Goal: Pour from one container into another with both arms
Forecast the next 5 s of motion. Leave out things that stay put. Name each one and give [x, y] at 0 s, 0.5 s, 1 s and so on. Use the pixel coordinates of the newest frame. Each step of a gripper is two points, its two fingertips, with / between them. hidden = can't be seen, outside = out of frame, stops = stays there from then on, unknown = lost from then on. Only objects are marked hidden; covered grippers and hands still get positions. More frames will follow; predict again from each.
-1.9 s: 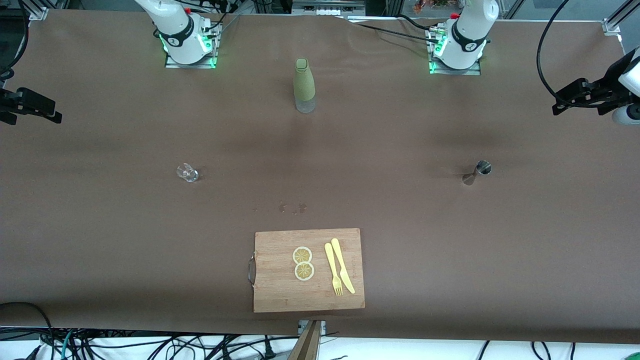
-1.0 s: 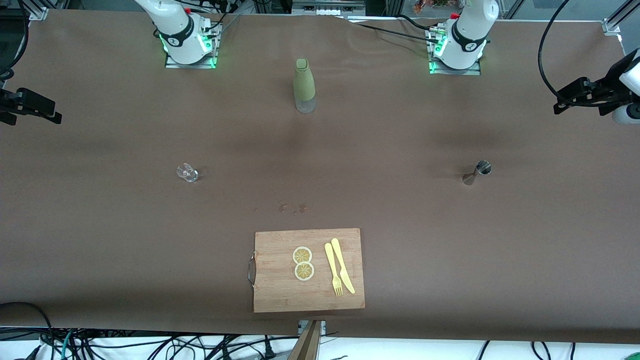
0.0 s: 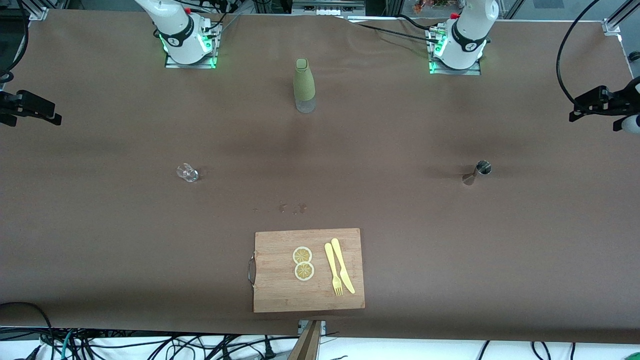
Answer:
robot's left gripper: [572, 118]/[612, 126] [587, 125]/[624, 140] [592, 137]/[621, 160] [579, 150]/[594, 178] [552, 159]/[558, 187] [523, 168]/[525, 195] [496, 169]/[496, 194] [482, 167]/[481, 191] [472, 167]/[471, 188] [473, 167]/[472, 179] [471, 167]/[471, 176]
robot's right gripper: [16, 123]/[58, 121] [38, 131]/[76, 130] [54, 138]/[89, 133] [66, 152]/[96, 137] [71, 154]/[99, 137] [86, 170]/[106, 145] [113, 183]/[126, 157] [135, 189]/[142, 162] [152, 191]/[156, 164] [166, 189]/[170, 162] [175, 184]/[179, 157]

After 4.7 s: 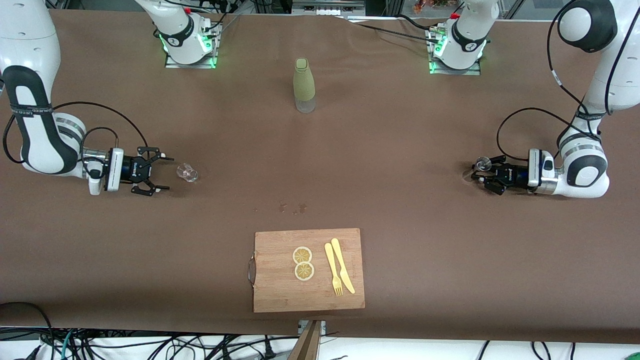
small clear glass cup: [188, 173] [188, 173] [188, 173] [188, 173] [188, 173] [188, 173] [188, 173] [188, 174] [191, 181] [201, 192] [214, 200]
steel jigger: [477, 170] [477, 170] [477, 169] [477, 168] [477, 168] [477, 168] [473, 171] [446, 181] [394, 186] [341, 180] [307, 171]
robot's left gripper: [472, 167]/[471, 177] [471, 166]/[470, 176] [472, 166]/[471, 175] [473, 167]/[472, 174] [473, 167]/[472, 173] [473, 168]/[473, 173] [473, 168]/[472, 174] [444, 181]/[443, 187] [389, 187]/[388, 193] [337, 179]/[336, 185] [302, 170]/[302, 176]
robot's right gripper: [170, 187]/[174, 161] [178, 182]/[182, 156] [184, 183]/[189, 157] [187, 186]/[193, 162] [192, 188]/[198, 163] [194, 189]/[200, 165] [197, 188]/[203, 167] [203, 181]/[204, 176] [209, 185]/[209, 182] [218, 200]/[218, 196] [233, 207]/[234, 203]

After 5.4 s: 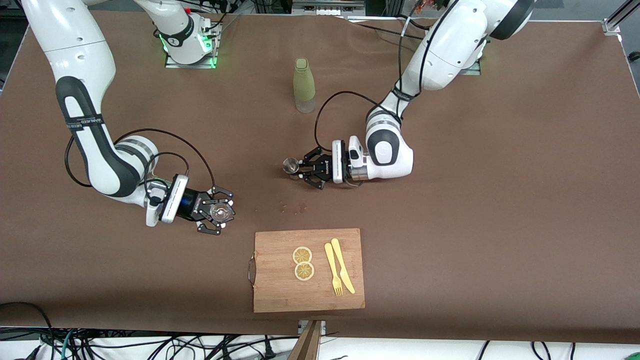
small clear glass cup: [222, 212] [230, 212] [230, 206] [230, 200] [229, 194] [230, 191] [230, 188] [231, 186] [232, 185] stops
steel jigger: [291, 167] [281, 171] [275, 176] [267, 180] [260, 182] [257, 183] stops
robot's left gripper: [292, 167]/[292, 174] [283, 171]/[283, 178] [277, 174]/[278, 180] [268, 179]/[270, 185] [263, 181]/[264, 187] [257, 180]/[259, 186] stops
robot's right gripper: [240, 219]/[241, 215] [247, 220]/[248, 216] [247, 215]/[248, 210] [246, 205]/[247, 201] [245, 201]/[246, 197] [245, 196]/[246, 192] [243, 194]/[244, 190] [245, 192]/[246, 188] stops

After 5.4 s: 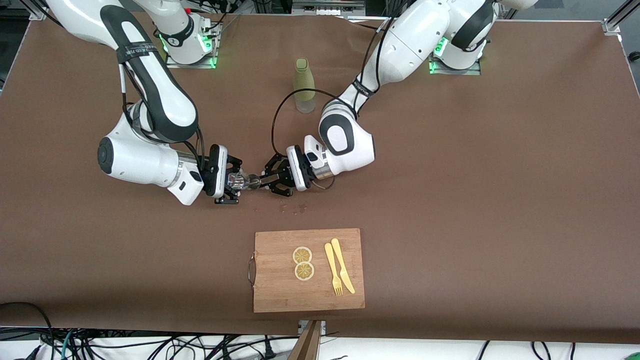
small clear glass cup: [238, 181] [240, 181] [242, 180] [243, 180] [244, 180] [243, 180] [242, 180] [237, 181] [230, 183] [217, 182] [201, 178]
steel jigger: [253, 183] [253, 183] [253, 183] [253, 183] [253, 183] [253, 183] [253, 183] [252, 183] [268, 193] [313, 198] [398, 185]
robot's left gripper: [256, 180]/[258, 186] [256, 180]/[258, 186] [256, 180]/[258, 186] [256, 180]/[258, 187] [256, 180]/[258, 186] [256, 180]/[258, 186] [256, 180]/[258, 186] [255, 180]/[257, 187] [267, 192]/[268, 199] [311, 197]/[311, 204] [396, 185]/[394, 192]
robot's right gripper: [247, 187]/[247, 183] [245, 187]/[245, 183] [242, 187]/[242, 183] [246, 185]/[246, 181] [245, 185]/[245, 181] [245, 185]/[245, 181] [244, 185]/[244, 181] [243, 187]/[243, 183] [242, 189]/[242, 185] [232, 188]/[232, 184] [218, 183]/[218, 179]

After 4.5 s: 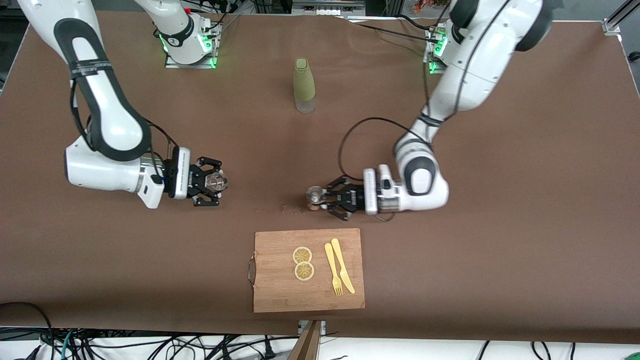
small clear glass cup: [216, 182] [200, 178] [191, 174] [189, 172] [188, 173] stops
steel jigger: [315, 198] [402, 185] [456, 169] [463, 165] [472, 166] stops
robot's left gripper: [314, 197]/[315, 204] [399, 184]/[398, 191] [454, 168]/[452, 173] [460, 164]/[458, 169] [467, 164]/[466, 169] [481, 166]/[477, 184] [534, 184]/[530, 207] [583, 185]/[576, 209] [613, 158]/[616, 190] [598, 147]/[624, 181] [568, 130]/[604, 152]
robot's right gripper: [231, 188]/[231, 183] [218, 182]/[218, 179] [209, 178]/[209, 174] [209, 177]/[208, 173] [205, 177]/[205, 174] [205, 180]/[205, 177] [204, 180]/[204, 177] [205, 180]/[205, 177] [204, 182]/[205, 175] [200, 188]/[202, 169] [192, 191]/[195, 167]

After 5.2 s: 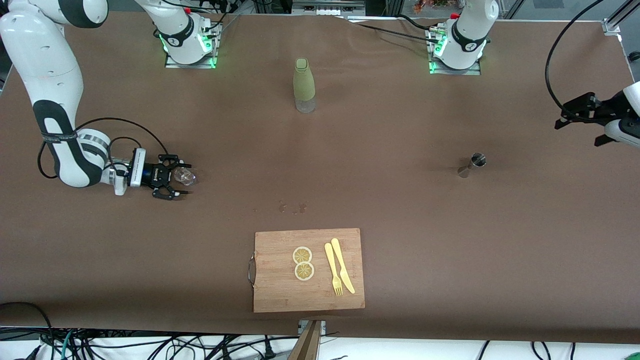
robot's left gripper: [556, 125]/[593, 140] [548, 121]/[585, 132] [553, 122]/[590, 132] [538, 125]/[575, 125] stops
robot's right gripper: [188, 192]/[191, 167] [175, 191]/[179, 166] [154, 194]/[157, 167] [127, 207]/[133, 176] [138, 216]/[151, 188] [157, 206]/[181, 189] [118, 181]/[151, 169] [53, 152]/[92, 145] outside/[28, 117] [11, 115]/[56, 119] [17, 121]/[61, 122]

